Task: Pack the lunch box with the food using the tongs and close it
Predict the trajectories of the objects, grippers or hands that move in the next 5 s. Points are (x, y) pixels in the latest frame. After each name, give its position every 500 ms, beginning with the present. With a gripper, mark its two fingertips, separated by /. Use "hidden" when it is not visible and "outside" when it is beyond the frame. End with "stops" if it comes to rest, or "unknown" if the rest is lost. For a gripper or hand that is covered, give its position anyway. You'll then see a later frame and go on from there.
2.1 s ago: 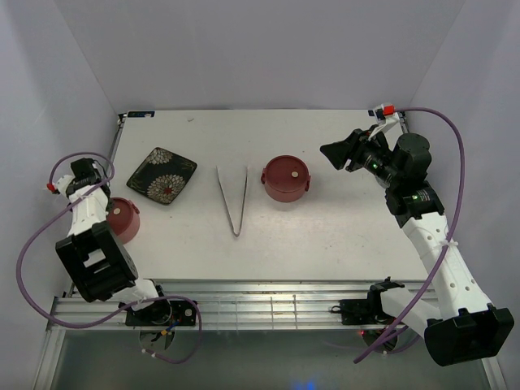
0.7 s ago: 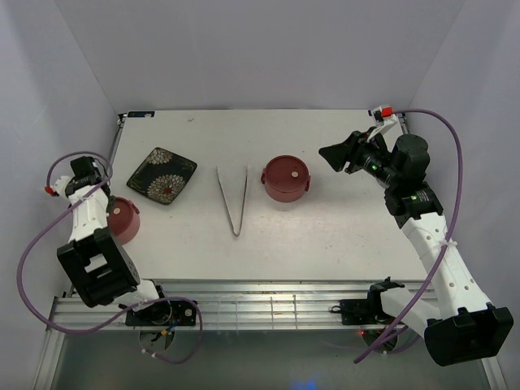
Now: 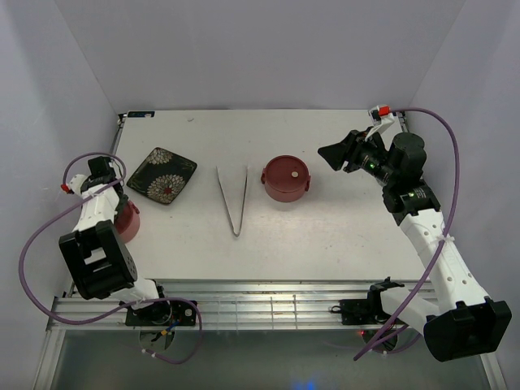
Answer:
dark red round container: (116, 222) (114, 220) (117, 222) (131, 227) (144, 231) (146, 231) (148, 231) (153, 231) (158, 231) (161, 230) (163, 229)
dark red round lid: (112, 217) (110, 215) (113, 217) (127, 223) (140, 227) (142, 227) (145, 227) (152, 227) (158, 227) (160, 226) (163, 226)
robot's left gripper: (113, 220)/(119, 210) (108, 217)/(113, 207) (113, 218)/(119, 208) (129, 224)/(136, 214) (144, 225)/(151, 216) (124, 202)/(139, 187) (113, 208)/(129, 194) (118, 226)/(131, 212) (135, 230)/(144, 217) (136, 221)/(145, 208) (136, 216)/(145, 204)
robot's right gripper: (320, 148)/(330, 146) (320, 148)/(330, 146) (321, 148)/(332, 145) (321, 148)/(332, 145) (321, 149)/(332, 146) (321, 149)/(332, 146) (322, 150)/(333, 146) (322, 152)/(333, 148) (322, 152)/(333, 148) (269, 168)/(276, 164) (198, 194)/(204, 190)

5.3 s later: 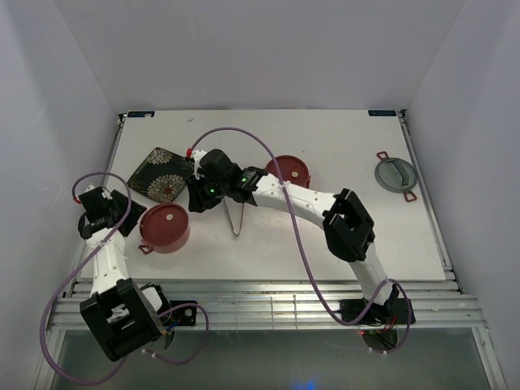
robot's left gripper: (136, 221)/(144, 208) (143, 219)/(151, 206) (146, 214)/(154, 202) (138, 219)/(146, 205) (135, 218)/(144, 204) (128, 212)/(138, 198) stops
robot's right gripper: (190, 208)/(197, 204) (188, 213)/(194, 210) (184, 213)/(190, 210) (184, 220)/(189, 217) (185, 215)/(185, 215) (182, 210)/(182, 210) (177, 207)/(181, 204) (188, 212)/(197, 207) (186, 220)/(194, 215) (186, 222)/(193, 218) (185, 214)/(185, 214)

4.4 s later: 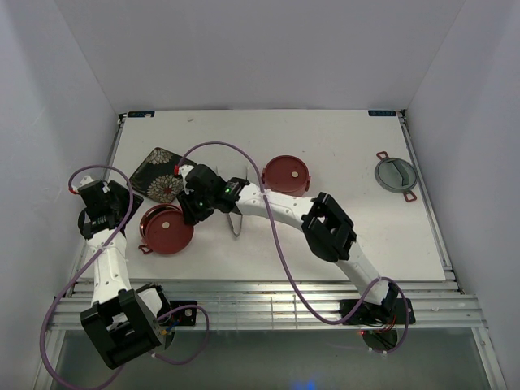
dark red round lid: (169, 232) (171, 234) (164, 228) (159, 223) (160, 222) (161, 223) (162, 223) (164, 224) (165, 225) (166, 227) (167, 230)
robot's left gripper: (130, 211)/(140, 197) (130, 211)/(140, 197) (128, 209)/(138, 195) (125, 208)/(136, 194) (134, 204)/(144, 191) (137, 209)/(146, 195) (141, 215)/(150, 202) (145, 215)/(154, 202) (145, 217)/(155, 204) (135, 208)/(146, 196) (135, 208)/(146, 195)
robot's right gripper: (186, 222)/(192, 217) (188, 218)/(188, 218) (176, 208)/(177, 207) (176, 206)/(176, 206) (177, 207)/(178, 206) (175, 208)/(181, 204) (178, 210)/(183, 206) (178, 211)/(183, 208) (182, 212)/(185, 210) (182, 213)/(184, 211) (180, 217)/(186, 213)

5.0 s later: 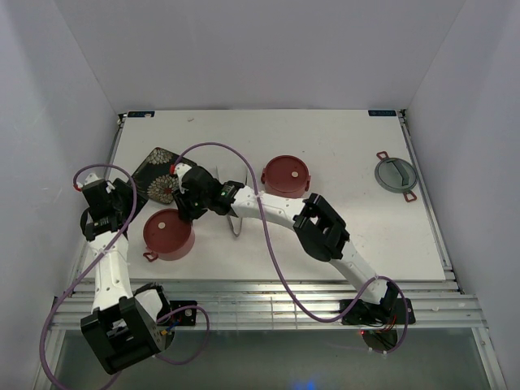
dark red round container: (169, 236) (169, 236) (169, 236) (169, 236) (169, 236) (169, 236) (169, 236) (169, 236) (169, 236) (169, 236) (175, 225)
dark red round lid: (167, 231) (167, 231) (167, 231) (167, 231) (167, 231) (167, 231) (167, 231) (167, 231) (167, 231) (167, 231) (173, 221)
robot's left gripper: (135, 208)/(146, 195) (144, 203)/(148, 198) (159, 218)/(159, 218) (150, 208)/(150, 208) (154, 221)/(154, 221) (141, 211)/(141, 211) (154, 221)/(154, 221) (143, 196)/(152, 188) (142, 214)/(155, 206) (140, 217)/(153, 212) (150, 215)/(156, 213)
robot's right gripper: (180, 217)/(186, 213) (182, 215)/(189, 209) (218, 192)/(226, 188) (226, 190)/(234, 186) (240, 181)/(247, 178) (239, 181)/(247, 178) (239, 184)/(247, 180) (237, 186)/(250, 181) (233, 192)/(246, 186) (229, 197)/(242, 190) (229, 197)/(243, 189)

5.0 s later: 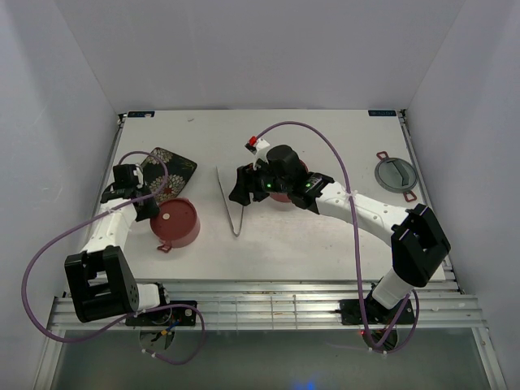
dark red round container: (175, 224) (183, 221) (189, 218) (191, 218) (192, 218) (196, 219) (205, 227) (209, 236) (207, 243) stops
dark red round lid: (173, 220) (181, 217) (187, 214) (189, 213) (190, 213) (195, 214) (204, 222) (207, 232) (206, 239) stops
robot's left gripper: (151, 215)/(157, 213) (159, 216)/(162, 215) (166, 216)/(169, 215) (164, 215)/(170, 212) (168, 213)/(169, 212) (174, 216)/(176, 215) (178, 213)/(179, 212) (184, 202)/(185, 202) (178, 205)/(181, 204) (174, 200)/(179, 197) (179, 205)/(184, 202)
robot's right gripper: (229, 197)/(243, 189) (221, 195)/(234, 189) (202, 208)/(215, 204) (208, 206)/(211, 205) (208, 204)/(210, 203) (216, 208)/(217, 208) (221, 209)/(222, 209) (228, 218)/(229, 218) (219, 222)/(220, 221) (216, 217)/(228, 206) (226, 257)/(240, 249)

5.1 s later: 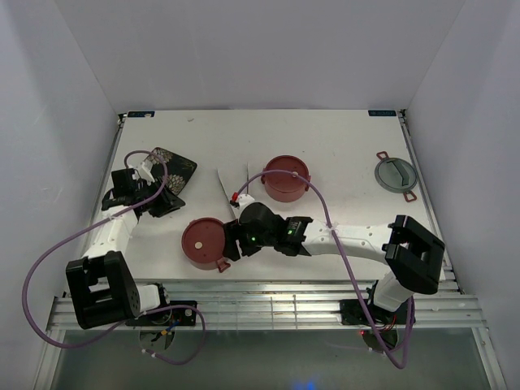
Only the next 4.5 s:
robot's left gripper: (179, 206)/(184, 202) (168, 200)/(174, 196) (163, 199)/(170, 195) (169, 200)/(177, 196) (162, 216)/(169, 208) (164, 223)/(169, 213) (160, 223)/(166, 214) (163, 212)/(169, 205) stops
robot's right gripper: (223, 253)/(238, 245) (219, 240)/(233, 237) (223, 232)/(225, 232) (213, 221)/(218, 217) (227, 225)/(234, 216) (225, 241)/(230, 230) (230, 249)/(237, 240) (237, 246)/(247, 245) (231, 248)/(241, 248) (231, 248)/(237, 248)

